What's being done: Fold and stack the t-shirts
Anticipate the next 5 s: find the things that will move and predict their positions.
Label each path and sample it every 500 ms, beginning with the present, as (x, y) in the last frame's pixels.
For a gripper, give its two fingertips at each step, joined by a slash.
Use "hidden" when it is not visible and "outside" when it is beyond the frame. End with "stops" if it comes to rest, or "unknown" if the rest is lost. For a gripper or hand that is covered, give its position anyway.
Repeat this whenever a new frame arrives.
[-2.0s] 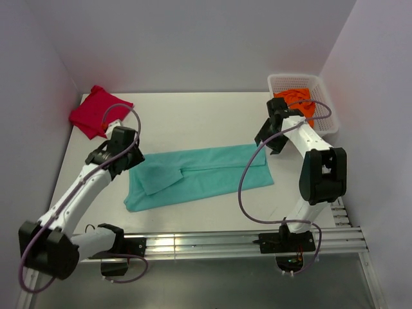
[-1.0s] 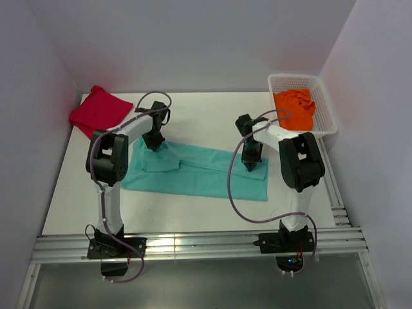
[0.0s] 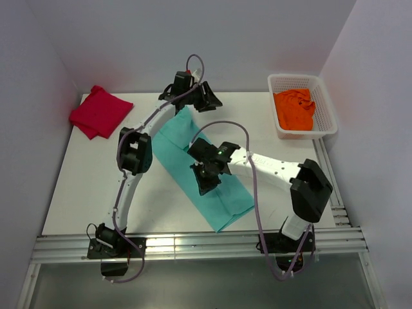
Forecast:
teal t-shirt: (198, 167) (198, 167) (199, 166) (205, 160) (207, 158) stops
robot's left gripper: (215, 106)/(221, 102) (153, 108)/(153, 108) (154, 142)/(154, 142) (173, 121)/(175, 120) (175, 96)/(192, 87) (176, 170)/(193, 163) (183, 212)/(199, 207) (178, 222)/(191, 217) (183, 214)/(195, 209) (191, 213)/(197, 211) (194, 212)/(197, 212)
robot's right gripper: (201, 194)/(202, 194) (201, 171)/(220, 165) (223, 170)/(242, 167) (234, 168)/(252, 166) (231, 166)/(250, 165) (233, 176)/(252, 178) (239, 200)/(256, 205) (237, 199)/(253, 206) (238, 199)/(253, 206) (238, 204)/(252, 211) (239, 206)/(245, 209)

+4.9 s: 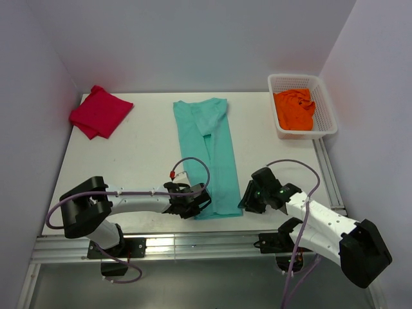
teal t-shirt: (208, 158) (207, 161) (206, 167) (204, 159) (202, 153) (201, 149) stops
robot's left gripper: (194, 212)/(197, 212) (194, 212)/(195, 212) (181, 218)/(181, 218) (179, 206)/(179, 206) (169, 179)/(169, 179) (175, 155)/(175, 155) (163, 133)/(180, 123) (153, 174)/(171, 162) (158, 178)/(175, 168) stops
robot's right gripper: (238, 206)/(245, 209) (241, 210)/(241, 210) (244, 214)/(244, 214) (239, 195)/(239, 195) (233, 181)/(233, 181) (226, 159)/(226, 159) (219, 136)/(239, 142) (222, 170)/(241, 177) (213, 180)/(224, 184) (214, 185)/(223, 189) (217, 186)/(226, 190)

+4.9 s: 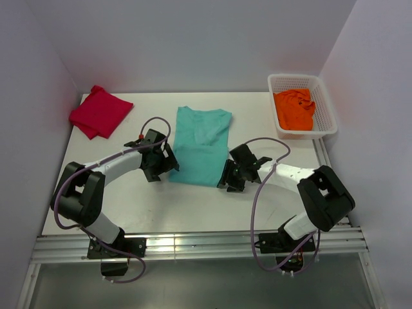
teal t-shirt: (200, 147) (200, 145) (200, 145) (200, 145) (204, 149) (202, 160) (203, 160) (204, 156) (204, 154) stops
robot's left gripper: (161, 179)/(178, 169) (160, 179)/(177, 169) (163, 180)/(177, 172) (168, 177)/(176, 173) (172, 175)/(172, 175) (168, 182)/(168, 182) (171, 164)/(171, 164) (169, 114)/(186, 103) (160, 150)/(178, 139) (170, 156)/(186, 147) (185, 148)/(185, 148)
robot's right gripper: (217, 186)/(227, 190) (211, 180)/(216, 182) (213, 182)/(215, 182) (215, 182)/(215, 182) (220, 186)/(220, 186) (228, 189)/(228, 189) (228, 177)/(228, 177) (221, 124)/(241, 130) (238, 167)/(258, 174) (249, 175)/(271, 182) (256, 183)/(279, 191)

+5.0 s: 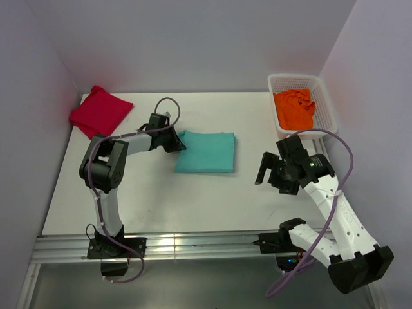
teal t-shirt: (206, 152) (196, 137) (148, 110) (106, 106) (107, 111) stops
robot's left gripper: (185, 148)/(185, 148) (181, 120)/(181, 120) (131, 94)/(131, 94) (82, 100)/(90, 85) (78, 116)/(86, 98) (87, 126)/(103, 110) (84, 141)/(101, 122) (84, 140)/(101, 122) (84, 143)/(104, 126) (92, 141)/(113, 127) (99, 144)/(120, 131)
robot's right gripper: (256, 183)/(279, 191) (257, 182)/(279, 191) (257, 185)/(280, 194) (256, 195)/(279, 203) (254, 188)/(276, 196) (249, 168)/(271, 173) (246, 175)/(267, 177) (242, 177)/(264, 177) (244, 175)/(266, 175) (246, 169)/(269, 169) (246, 167)/(270, 168)

